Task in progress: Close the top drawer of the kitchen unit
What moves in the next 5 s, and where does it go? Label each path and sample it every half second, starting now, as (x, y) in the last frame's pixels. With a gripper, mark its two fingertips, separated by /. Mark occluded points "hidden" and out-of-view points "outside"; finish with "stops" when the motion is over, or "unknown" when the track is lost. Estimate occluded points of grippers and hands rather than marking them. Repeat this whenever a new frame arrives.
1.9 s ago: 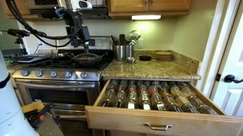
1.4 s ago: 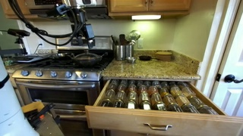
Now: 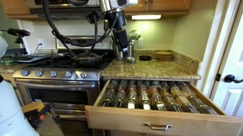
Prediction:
wooden spice drawer: (156, 107) (156, 107) (156, 107) (156, 107) (156, 107) (156, 107) (156, 107) (156, 106) (156, 105) (156, 103) (155, 99)
gripper: (126, 56)/(121, 52) (134, 67)/(131, 61) (142, 84)/(142, 76) (146, 94)/(145, 86) (145, 100)/(145, 90) (142, 110)/(143, 101) (143, 117)/(144, 107) (144, 117)/(145, 106) (144, 116)/(144, 105) (144, 111)/(143, 101) (144, 103)/(143, 94)

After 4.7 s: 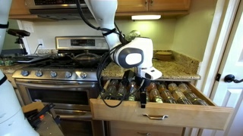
gripper: (143, 107)/(143, 98) (145, 101)/(144, 92) (148, 97)/(146, 89) (151, 88)/(149, 80) (151, 86)/(149, 79) (150, 86)/(149, 79) (150, 87)/(149, 81) (153, 94)/(152, 87) (160, 98)/(160, 89) (170, 106)/(168, 96) (168, 103)/(165, 93)

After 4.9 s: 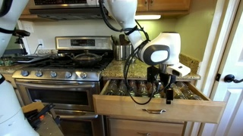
wooden spice drawer: (154, 97) (154, 97) (153, 94) (152, 90) (150, 87) stops
gripper: (169, 104)/(166, 93) (169, 103)/(165, 93) (167, 99)/(163, 90) (165, 92)/(161, 83) (166, 85)/(162, 77) (167, 84)/(162, 76) (167, 84)/(162, 76) (167, 84)/(162, 76) (167, 84)/(162, 76) (168, 82)/(163, 75) (166, 87)/(162, 79)

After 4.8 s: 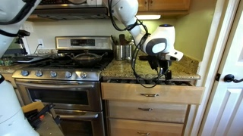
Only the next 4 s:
gripper: (167, 82)/(163, 74) (164, 94)/(160, 85) (163, 91)/(161, 86) (166, 87)/(165, 87) (164, 92)/(164, 91) (165, 92)/(165, 91) (165, 91)/(165, 91) (164, 88)/(164, 88) (166, 87)/(165, 85)

